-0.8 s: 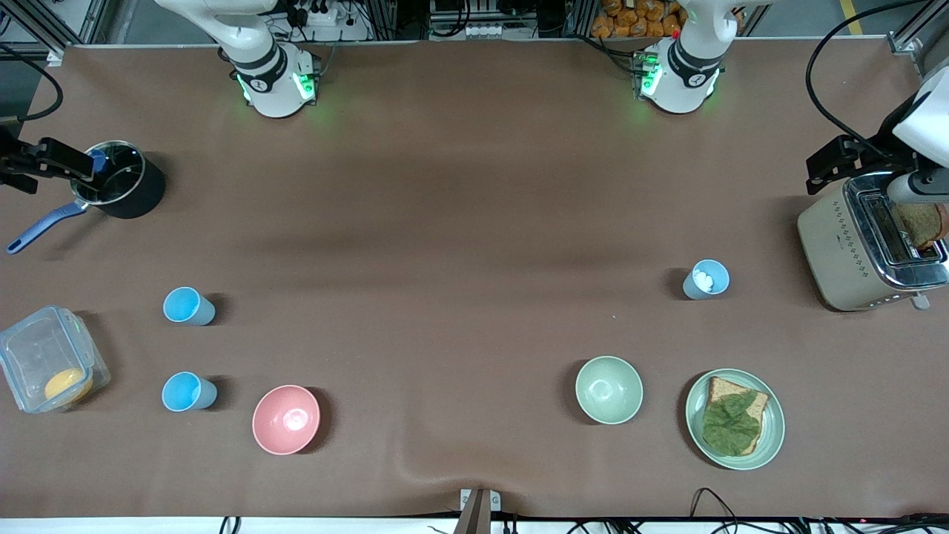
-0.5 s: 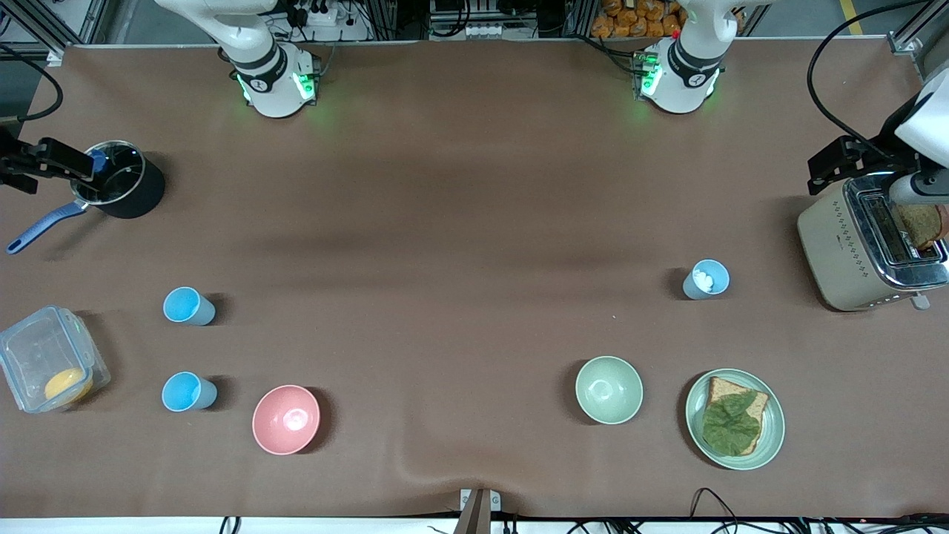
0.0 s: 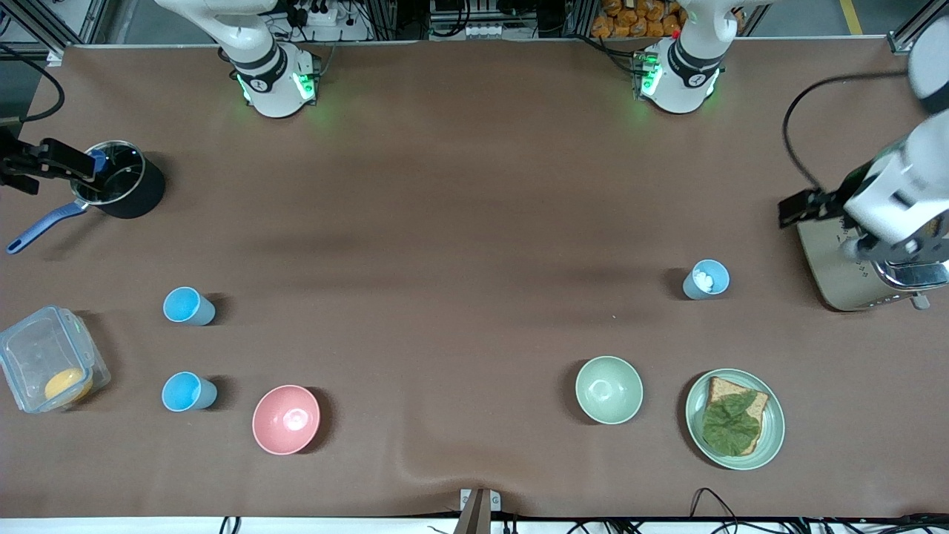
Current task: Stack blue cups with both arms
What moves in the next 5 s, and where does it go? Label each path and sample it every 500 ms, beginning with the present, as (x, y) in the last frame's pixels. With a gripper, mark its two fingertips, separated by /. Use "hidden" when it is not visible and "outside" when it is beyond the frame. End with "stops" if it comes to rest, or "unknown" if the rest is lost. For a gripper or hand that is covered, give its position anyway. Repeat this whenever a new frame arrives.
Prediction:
pale blue cup with white contents: (706, 279) (706, 279) (706, 279) (706, 279) (688, 276) (650, 269) (601, 261) (543, 252) (504, 247) (480, 246) (474, 248)
bright blue cup: (188, 306) (188, 306) (188, 306) (188, 306) (188, 306) (188, 306) (188, 306) (188, 306) (187, 306) (189, 303) (205, 293)
robot's left gripper: (780, 227)/(838, 227) (749, 262)/(797, 260) (721, 267)/(763, 266) (706, 276)/(740, 275) (714, 280)/(720, 280) (674, 271)/(675, 271) (613, 264)/(615, 264) (559, 253)/(560, 253) (511, 245)/(513, 244) (492, 245)/(494, 245) (482, 251)/(491, 248)
robot's right gripper: (41, 189)/(102, 186) (81, 212)/(137, 208) (94, 228)/(147, 224) (105, 252)/(153, 251) (131, 284)/(173, 284) (139, 301)/(178, 299) (143, 306)/(181, 303) (148, 308)/(185, 305) (163, 309)/(179, 307) (172, 308)/(174, 308) (169, 298)/(171, 297)

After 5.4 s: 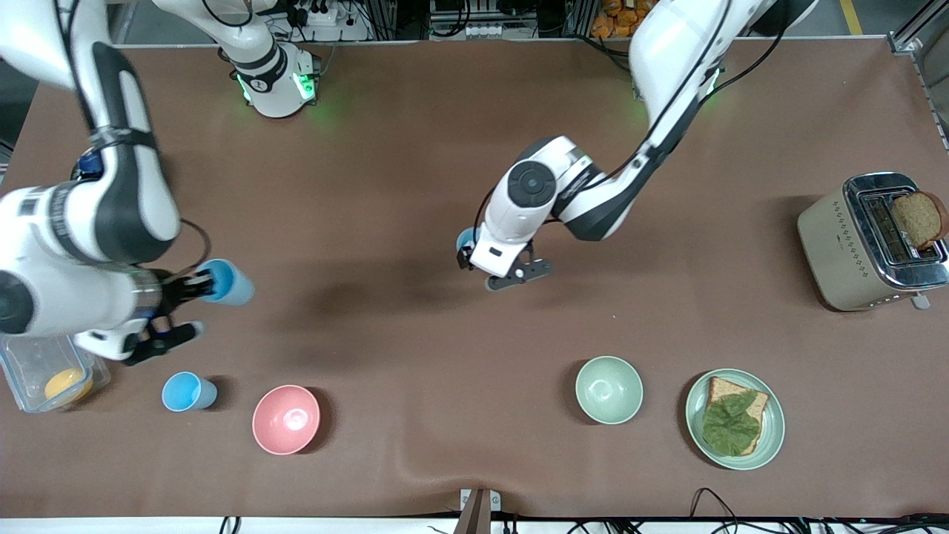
bright blue cup: (224, 282) (323, 265) (378, 256) (432, 249) (469, 242) stops
robot's left gripper: (471, 266)/(503, 256) (577, 276)/(622, 258) (759, 255)/(818, 247) (798, 230)/(862, 225) (803, 209)/(869, 203) (797, 204)/(860, 199) (791, 201)/(854, 196) (790, 200)/(853, 196) (788, 197)/(852, 194) stops
robot's right gripper: (204, 291)/(207, 290) (301, 271)/(304, 271) (385, 249)/(387, 248) (439, 244)/(441, 244) (452, 236)/(454, 236) (454, 234)/(456, 235) (461, 231)/(463, 231) (452, 232)/(469, 235) (387, 245)/(430, 249) (283, 259)/(329, 259) (190, 255)/(240, 248)

